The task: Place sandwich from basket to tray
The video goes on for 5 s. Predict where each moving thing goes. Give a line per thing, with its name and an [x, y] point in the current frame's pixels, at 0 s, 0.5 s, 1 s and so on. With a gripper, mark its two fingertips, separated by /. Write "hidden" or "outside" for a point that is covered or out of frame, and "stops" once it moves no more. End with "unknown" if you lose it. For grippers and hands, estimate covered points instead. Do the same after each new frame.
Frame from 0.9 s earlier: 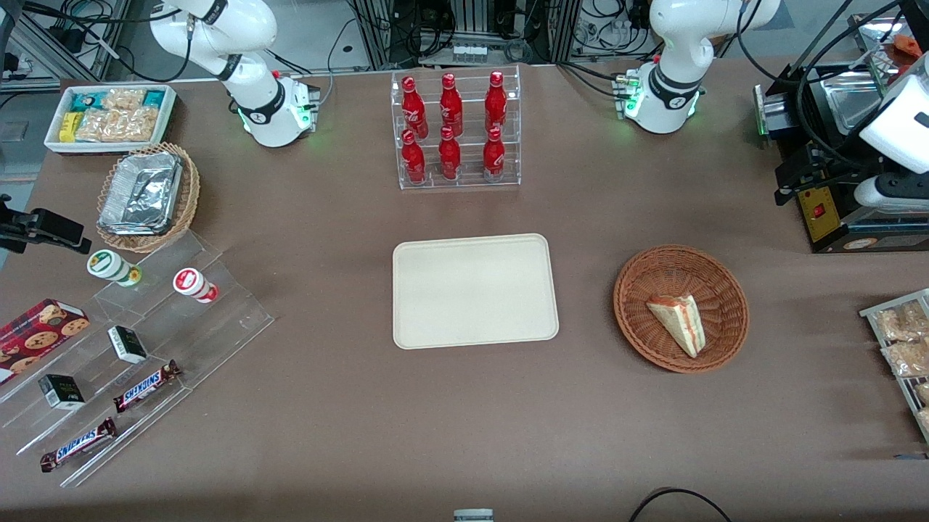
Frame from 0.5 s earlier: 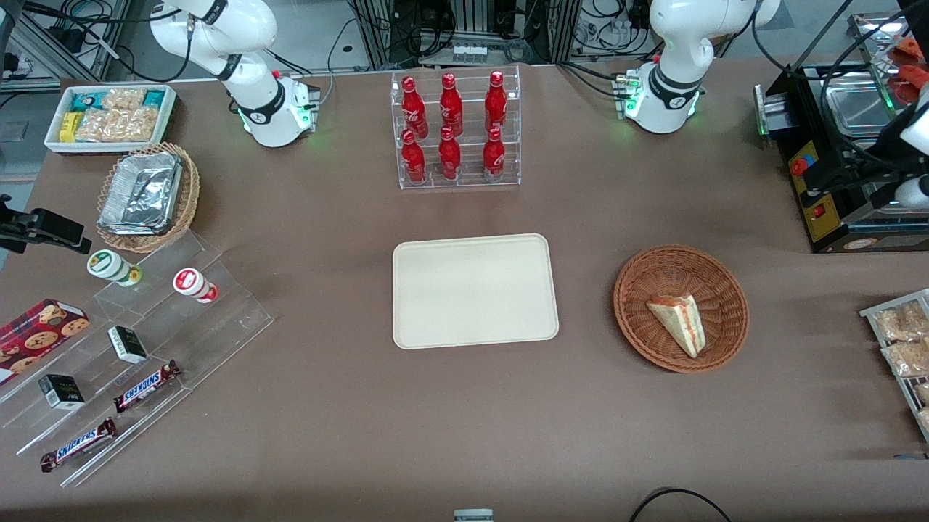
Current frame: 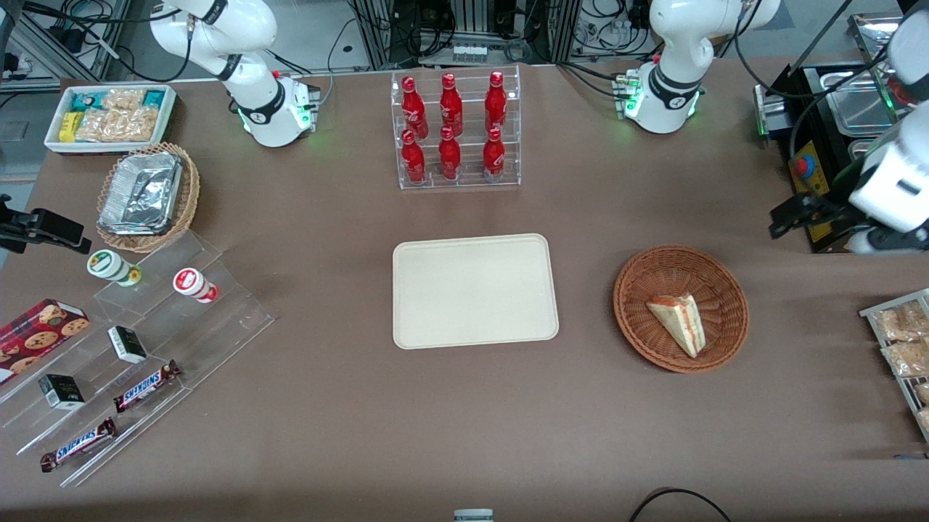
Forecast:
triangular sandwich: [678, 322] [678, 322] [678, 322] [678, 322] [677, 324] [674, 317] [658, 291] [549, 289] [490, 289] [475, 291] [476, 289]
gripper: [774, 233]/[829, 229] [710, 282]/[750, 267] [679, 304]/[712, 287] [667, 311]/[699, 295] [664, 314]/[677, 308] [682, 309]/[689, 306] [654, 269]/[661, 267] [525, 258]/[532, 257] [468, 261]/[474, 261] [469, 267]/[475, 267] [457, 267]/[484, 266]

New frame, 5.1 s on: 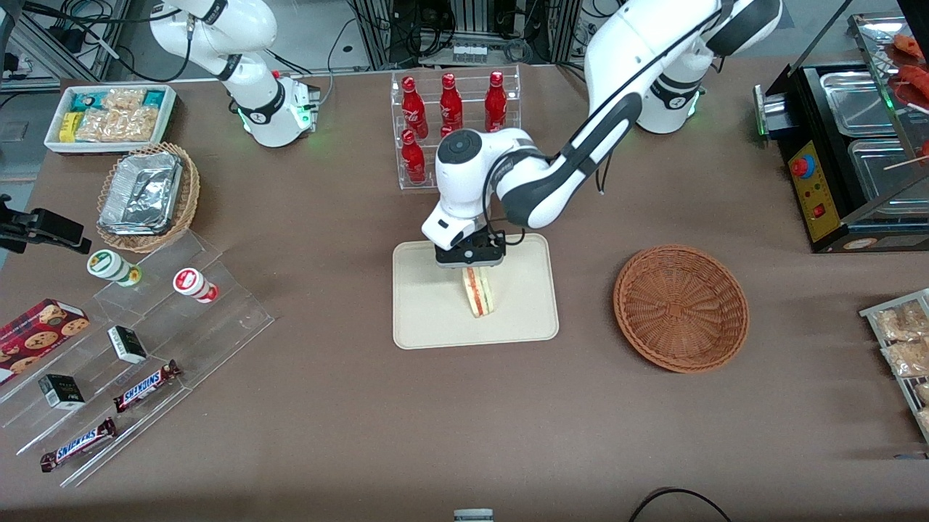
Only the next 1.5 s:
gripper: [455, 266]/[489, 264] [487, 249]/[534, 236] [624, 229]/[681, 219] [722, 209]/[783, 207]

